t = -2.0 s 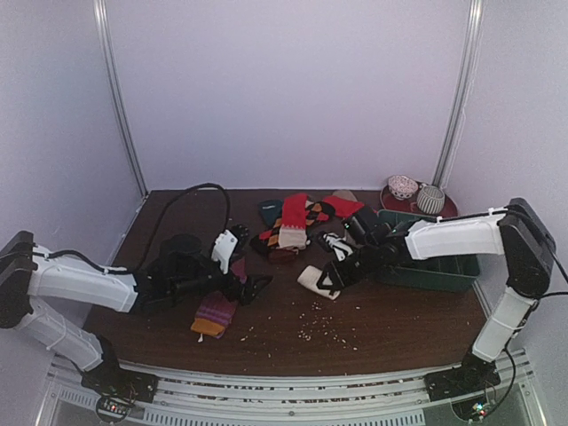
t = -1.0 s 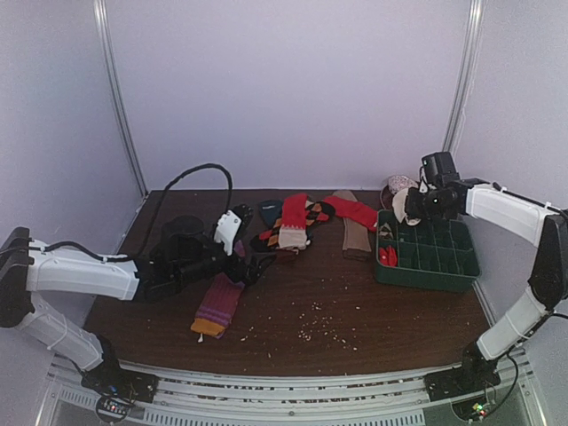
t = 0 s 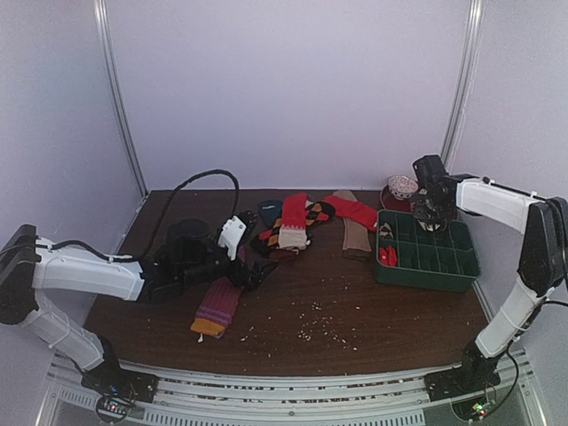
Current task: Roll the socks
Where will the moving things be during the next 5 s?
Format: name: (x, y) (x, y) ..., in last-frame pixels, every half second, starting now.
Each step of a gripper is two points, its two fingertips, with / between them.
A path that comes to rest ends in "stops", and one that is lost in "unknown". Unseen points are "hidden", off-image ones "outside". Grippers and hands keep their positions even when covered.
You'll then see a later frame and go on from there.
rolled cream sock: (430, 222) (423, 233) (415, 233) (420, 223) (434, 223) (455, 221) (427, 225) (417, 231) (411, 232) (405, 232) (400, 228)
green divided tray: (427, 251) (426, 251) (420, 251) (418, 251) (418, 251) (418, 251) (418, 251) (418, 251) (418, 251) (413, 250) (410, 250)
left gripper: (278, 264)/(271, 261) (279, 266)/(272, 264) (279, 267)/(272, 264) (279, 270)/(272, 267) (280, 271)/(272, 268) (280, 272)/(272, 268) (280, 277)/(272, 273) stops
right gripper: (424, 227)/(437, 230) (418, 239)/(430, 240) (410, 239)/(423, 240) (414, 229)/(426, 230) (429, 229)/(440, 229) (450, 227)/(461, 226) (421, 232)/(433, 230) (411, 238)/(423, 236) (406, 239)/(418, 237) (400, 238)/(412, 237) (395, 234)/(407, 232)

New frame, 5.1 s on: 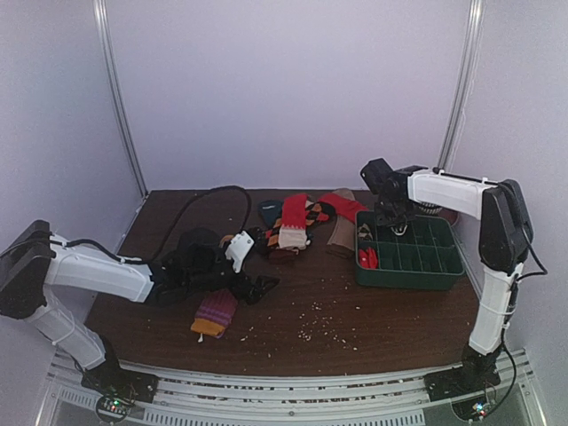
rolled cream sock: (399, 226) (392, 233) (388, 236) (387, 236) stops
left gripper: (280, 280)/(272, 277) (279, 283)/(272, 279) (278, 284)/(271, 280) (275, 281)/(268, 278) (273, 282)/(267, 278) (273, 282)/(266, 279) (272, 278)/(265, 275) (255, 255)/(250, 249) (207, 269)/(206, 255) (185, 278)/(186, 259) (188, 282)/(190, 264)
right gripper: (393, 233)/(406, 231) (386, 238)/(399, 237) (382, 241)/(394, 241) (381, 241)/(394, 241) (379, 239)/(395, 239) (377, 235)/(397, 236) (378, 221)/(401, 223) (359, 221)/(377, 226) (265, 296)/(284, 304) (215, 337)/(231, 345) (226, 325)/(241, 333)

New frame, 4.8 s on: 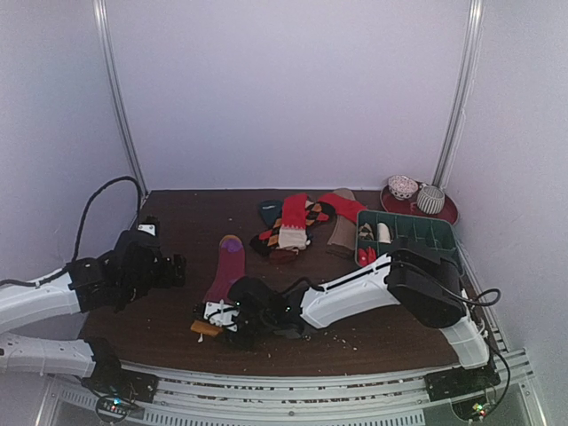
magenta sock with orange cuff: (223, 288) (240, 280) (251, 280) (254, 282) (257, 283) (258, 284) (263, 285) (264, 285) (264, 285) (264, 285) (270, 290)
left gripper: (185, 280)/(185, 261) (192, 284)/(197, 268) (221, 303)/(225, 295) (239, 318)/(239, 309) (255, 330)/(252, 321) (262, 324)/(258, 318) (261, 322)/(259, 317) (261, 322)/(260, 317) (262, 322)/(260, 318) (262, 322)/(260, 318) (249, 311)/(237, 307)
right gripper: (212, 332)/(229, 342) (243, 317)/(257, 323) (261, 315)/(272, 317) (266, 316)/(275, 318) (270, 317)/(278, 319) (273, 318)/(281, 319) (283, 310)/(295, 314) (279, 325)/(289, 330) (275, 329)/(285, 334) (270, 320)/(281, 326) (275, 325)/(285, 330)

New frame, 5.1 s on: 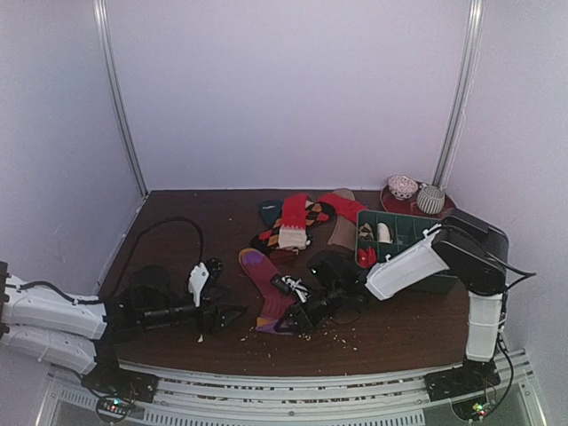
magenta sock with orange cuff: (271, 291) (272, 291) (272, 292) (275, 291) (279, 289) (279, 289) (280, 288) (275, 288) (273, 291) (277, 299) (279, 302)
left gripper: (247, 309)/(233, 305) (271, 341)/(264, 333) (274, 338)/(270, 328) (282, 327)/(277, 322) (289, 322)/(287, 318) (287, 324)/(285, 320) (286, 326)/(284, 321) (262, 322)/(260, 314) (256, 335)/(252, 327) (279, 343)/(273, 337) (285, 342)/(282, 336)
right gripper: (276, 327)/(286, 331) (279, 325)/(287, 328) (281, 326)/(288, 329) (286, 323)/(294, 327) (301, 315)/(313, 321) (295, 326)/(306, 332) (290, 333)/(300, 338) (288, 324)/(297, 331) (288, 326)/(296, 331) (292, 336)/(300, 338) (295, 340)/(302, 341)

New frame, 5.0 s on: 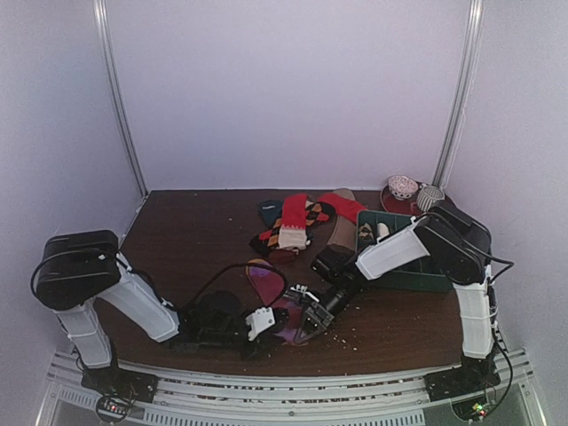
left gripper: (286, 342)/(282, 335) (281, 342)/(278, 337) (281, 340)/(278, 337) (283, 339)/(280, 336) (283, 340)/(280, 335) (283, 340)/(280, 335) (282, 340)/(280, 335) (272, 329)/(274, 324) (272, 338)/(269, 329) stops
right gripper: (296, 340)/(303, 342) (302, 326)/(310, 330) (334, 256)/(342, 270) (335, 261)/(348, 275) (309, 325)/(321, 337) (292, 344)/(305, 355) (289, 338)/(302, 347) (279, 335)/(291, 340) (281, 336)/(290, 338) (292, 334)/(301, 336) (297, 327)/(308, 333)

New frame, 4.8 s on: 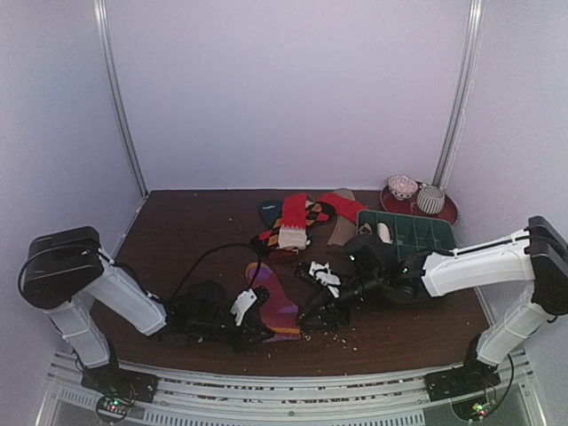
magenta sock with orange cuff: (275, 302) (274, 302) (274, 303) (274, 304) (272, 302) (267, 301) (266, 306) (267, 313) (268, 315) stops
right gripper: (299, 323)/(310, 329) (292, 334)/(304, 342) (288, 338)/(301, 347) (288, 335)/(304, 344) (286, 332)/(300, 340) (280, 330)/(291, 335) (277, 335)/(287, 337) (280, 340)/(288, 341) (288, 329)/(300, 331) (287, 332)/(303, 339) (280, 341)/(295, 348)

